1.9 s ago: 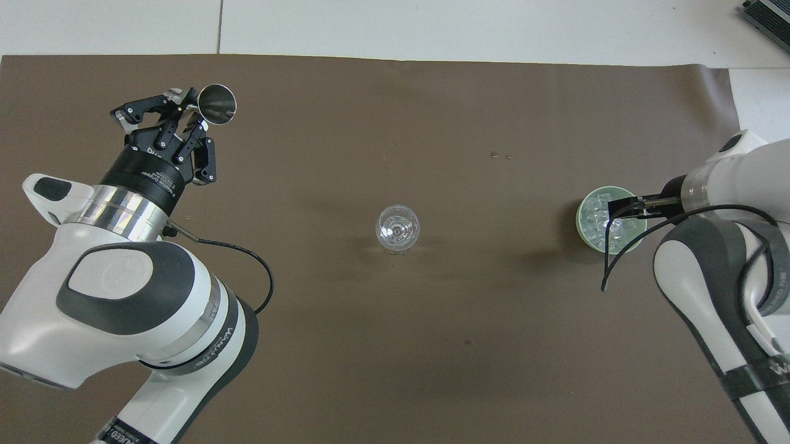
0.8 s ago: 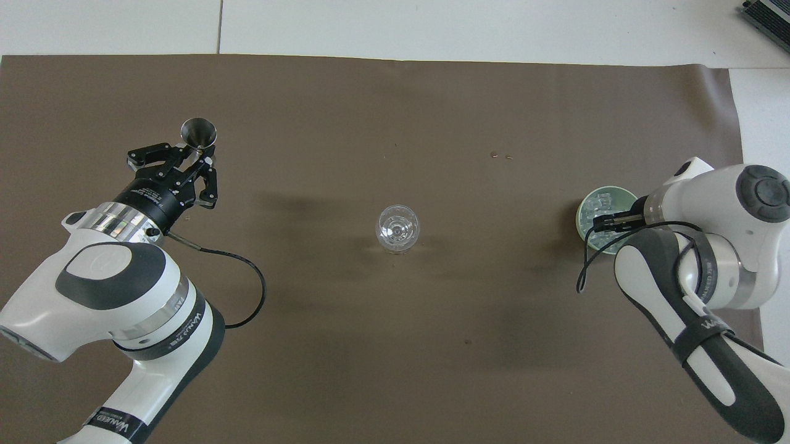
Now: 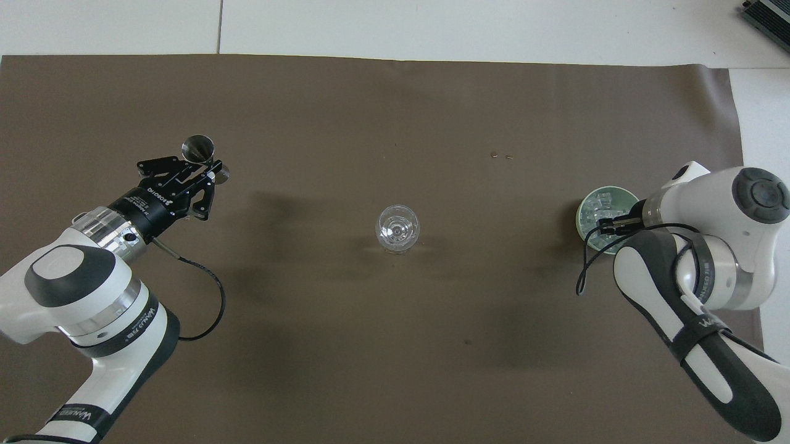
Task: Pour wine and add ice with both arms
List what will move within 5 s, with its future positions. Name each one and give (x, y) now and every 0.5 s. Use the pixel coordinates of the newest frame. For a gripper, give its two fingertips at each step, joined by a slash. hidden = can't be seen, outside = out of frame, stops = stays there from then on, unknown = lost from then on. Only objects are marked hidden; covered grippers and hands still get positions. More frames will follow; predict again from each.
metal jigger: (205, 158) (194, 175) (188, 180) (180, 194) (177, 198) (171, 203) stops
robot's left gripper: (207, 153)/(217, 160) (199, 170)/(206, 178) (196, 183)/(201, 192) (188, 190)/(193, 198) (181, 194)/(185, 202) (181, 195)/(186, 205) (171, 188)/(186, 218) (149, 195)/(164, 233) (116, 185)/(129, 231) (66, 154)/(74, 208) (54, 132)/(50, 189)
robot's right gripper: (622, 226)/(598, 228) (616, 225)/(601, 227) (622, 221)/(607, 222) (635, 201)/(599, 206) (619, 199)/(592, 204) (615, 201)/(589, 208) (615, 204)/(590, 212) (608, 205)/(594, 208) (607, 206)/(597, 209) (620, 208)/(608, 210) (593, 189)/(579, 189)

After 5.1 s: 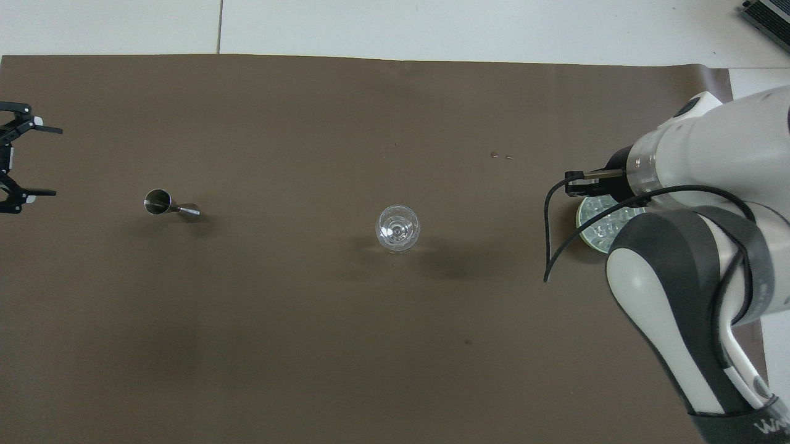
robot's left gripper: (52, 131)/(46, 188) (35, 132)/(6, 181) (6, 143)/outside outside outside outside outside outside (20, 215)/outside (25, 226)/outside (22, 227)/outside
robot's right gripper: (584, 188)/(571, 188) (479, 201)/(465, 199) (422, 208)/(409, 204) (409, 219)/(397, 216) (408, 222)/(395, 218) (403, 225)/(389, 221) (415, 228)/(379, 218) (448, 215)/(395, 203) (554, 193)/(496, 180) (638, 202)/(572, 187) (716, 205)/(646, 193)

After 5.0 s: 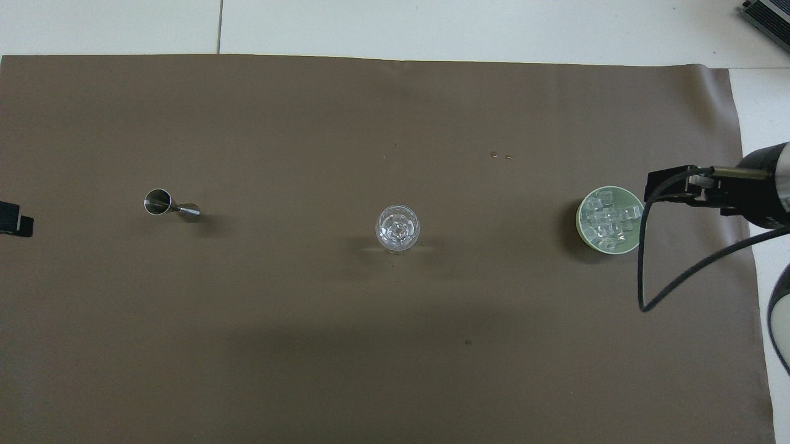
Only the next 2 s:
robot's right gripper: (714, 205)/(644, 192) (762, 216)/(691, 203) (765, 230)/(693, 217) (764, 236)/(692, 224) (762, 241)/(691, 229)

